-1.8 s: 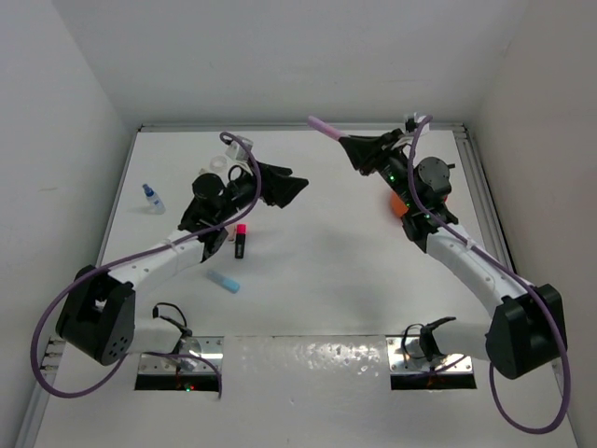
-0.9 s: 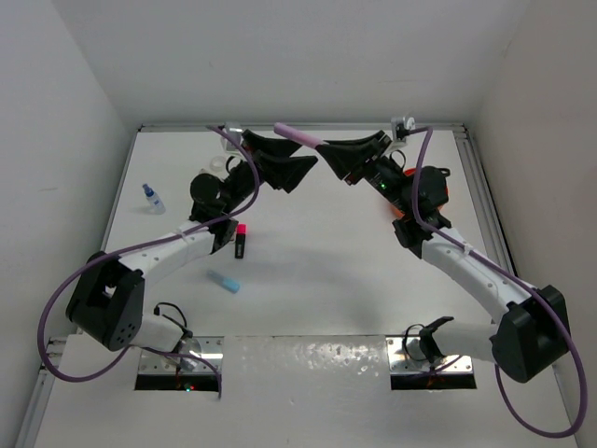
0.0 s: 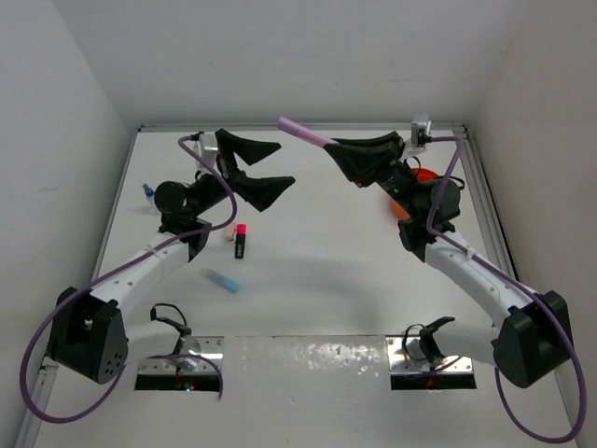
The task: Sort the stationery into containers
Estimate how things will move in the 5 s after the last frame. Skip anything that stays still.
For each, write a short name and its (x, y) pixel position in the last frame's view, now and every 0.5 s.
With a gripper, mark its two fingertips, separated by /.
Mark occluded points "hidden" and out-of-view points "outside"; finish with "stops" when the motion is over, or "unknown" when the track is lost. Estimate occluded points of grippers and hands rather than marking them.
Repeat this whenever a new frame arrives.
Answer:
purple highlighter body: (312, 138) (305, 152) (298, 162) (298, 161) (297, 161) (295, 161) (295, 165) (293, 185) (292, 204) (290, 206) (288, 207)
purple highlighter cap: (289, 126) (280, 143) (273, 155) (272, 154) (271, 154) (269, 156) (270, 159) (275, 178) (279, 195) stops
robot's left gripper: (279, 146)/(292, 177) (286, 144)/(295, 171) (287, 143)/(289, 153) (290, 147)/(293, 160) (291, 154)/(292, 159) (289, 154)/(290, 158) (289, 160)/(290, 164) (291, 185)/(292, 189) (293, 202)/(294, 206) (293, 207)/(294, 212) (293, 206)/(294, 213)
robot's right gripper: (328, 145)/(329, 142) (323, 160)/(324, 157) (315, 168)/(316, 165) (314, 166)/(314, 163) (313, 164)/(313, 161) (309, 164)/(310, 161) (301, 176)/(302, 169) (303, 208)/(311, 185) (296, 225)/(300, 208) (292, 216)/(295, 204) (290, 218)/(290, 216)

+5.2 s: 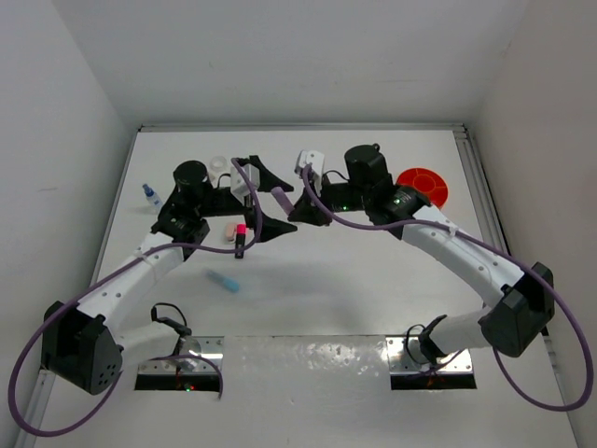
purple highlighter body: (287, 205) (293, 192) (298, 181) (297, 180) (297, 178) (297, 179) (297, 180) (296, 181) (296, 181) (309, 185) (329, 190)
purple highlighter cap: (280, 195) (290, 177) (298, 163) (298, 162) (298, 160) (297, 161) (296, 162) (288, 191) (278, 226) (299, 258) (325, 296)
robot's left gripper: (294, 192)/(297, 227) (290, 191)/(294, 218) (296, 184)/(300, 206) (301, 194)/(301, 197) (301, 193)/(301, 196) (301, 196)/(301, 199) (301, 196)/(302, 199) (301, 194)/(301, 197) (301, 196)/(302, 199) (299, 190)/(303, 207) (296, 203)/(302, 230)
robot's right gripper: (290, 215)/(290, 213) (299, 193)/(299, 191) (293, 188)/(293, 186) (292, 189)/(293, 187) (291, 189)/(292, 185) (288, 193)/(291, 180) (286, 192)/(289, 178) (284, 178)/(284, 176) (286, 179)/(287, 177) (290, 178)/(291, 175) (316, 180)/(318, 178)

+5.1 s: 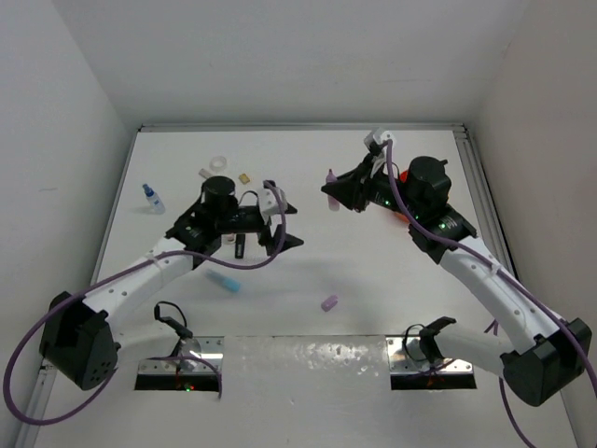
purple highlighter body: (332, 190) (353, 221) (351, 233) (329, 232) (317, 230) (294, 217) (254, 200) (229, 196) (229, 196) (232, 198) (256, 200)
purple highlighter cap: (329, 302) (329, 302) (329, 302) (329, 302) (329, 302) (329, 302) (329, 302) hidden hidden hidden (320, 159)
robot's left gripper: (299, 215)/(304, 242) (323, 267)/(323, 288) (334, 231)/(336, 257) (329, 233)/(330, 252) (326, 241)/(326, 242) (302, 222)/(303, 224) (256, 203)/(258, 205) (236, 200)/(238, 201) (235, 200)/(237, 201) (237, 202)/(240, 203) (260, 212)/(262, 213)
robot's right gripper: (324, 186)/(326, 184) (358, 219)/(361, 217) (334, 228)/(335, 225) (312, 233)/(312, 230) (310, 230)/(310, 227) (314, 231)/(331, 208) (329, 298)/(337, 268) (334, 318)/(326, 292) (328, 310)/(323, 297) (318, 292)/(318, 288) (322, 167)/(327, 165)

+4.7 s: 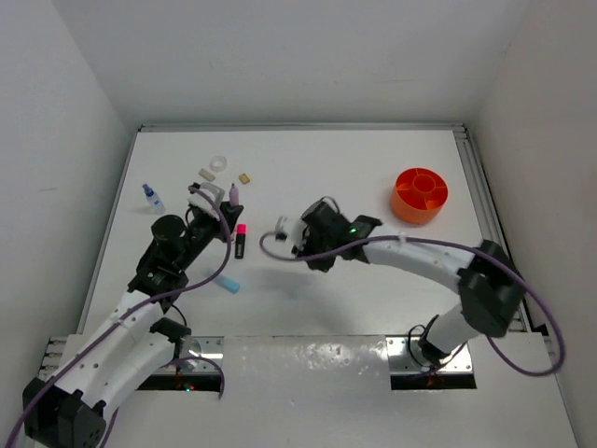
purple highlighter body: (234, 200) (267, 200) (289, 189) stops
purple highlighter cap: hidden (320, 159) (297, 159) (298, 158) (296, 160) (295, 162) stops
robot's left gripper: (239, 204)/(241, 206) (271, 207)/(273, 209) (293, 198)/(295, 200) stops
robot's right gripper: (312, 265)/(313, 261) (319, 153)/(324, 152) (297, 152)/(302, 150) (295, 154)/(300, 152) (294, 154)/(299, 153) (293, 158)/(298, 156) stops

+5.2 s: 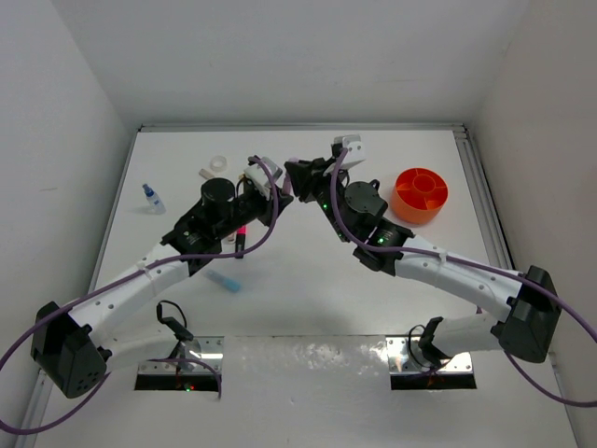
purple highlighter body: (286, 186) (285, 188) (284, 190) (284, 197) (284, 205) (282, 209) (280, 206) (277, 192) (274, 177) (274, 180) (274, 183)
purple highlighter cap: (291, 167) (290, 171) (287, 175) (287, 183) (287, 191) (285, 195) (281, 192) (276, 177) (270, 162) (272, 166) (274, 168)
robot's left gripper: (291, 195)/(293, 197) (286, 194)/(288, 195) (286, 197)/(288, 199) (287, 206)/(289, 207) (286, 215)/(288, 216) (285, 218)/(286, 219) (264, 159)/(266, 160) (260, 142)/(262, 144) (278, 175)/(280, 177) (284, 192)/(285, 194) (286, 196)/(287, 198)
robot's right gripper: (290, 163)/(295, 162) (287, 168)/(292, 167) (285, 174)/(290, 172) (287, 184)/(291, 183) (284, 195)/(289, 193) (283, 202)/(287, 200) (288, 276)/(288, 276) (304, 270)/(304, 270) (288, 193)/(310, 176) (268, 189)/(292, 169) (266, 168)/(282, 156)

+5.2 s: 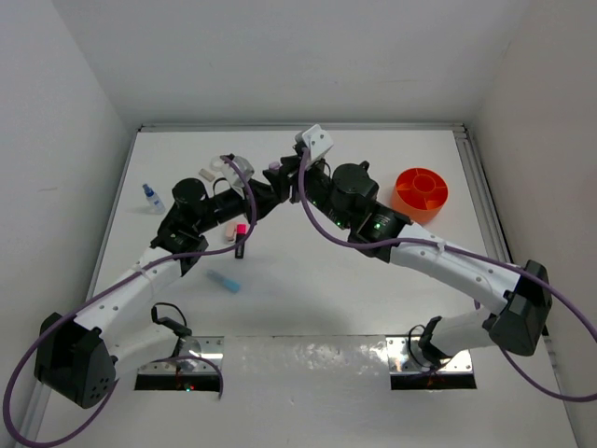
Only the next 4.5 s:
purple highlighter body: (273, 185) (276, 194) (278, 203) (280, 212) (278, 218) (277, 220) (274, 219) hidden (388, 208) (426, 195)
purple highlighter cap: (274, 170) (277, 179) (279, 189) (282, 198) (280, 204) (278, 207) (274, 206) hidden hidden (432, 180)
robot's left gripper: (284, 193)/(286, 196) (283, 193)/(284, 194) (285, 209)/(286, 211) (284, 220)/(286, 221) (282, 227)/(284, 229) (280, 228)/(281, 230) (281, 227)/(283, 229) (262, 190)/(279, 219) (253, 189)/(273, 218) (244, 192)/(268, 216)
robot's right gripper: (265, 170)/(278, 161) (271, 173)/(275, 170) (277, 190)/(281, 187) (276, 202)/(280, 200) (276, 211)/(280, 209) (274, 213)/(278, 211) (269, 209)/(274, 206) (307, 225)/(311, 223) (388, 184)/(394, 183) (432, 173)/(437, 173)

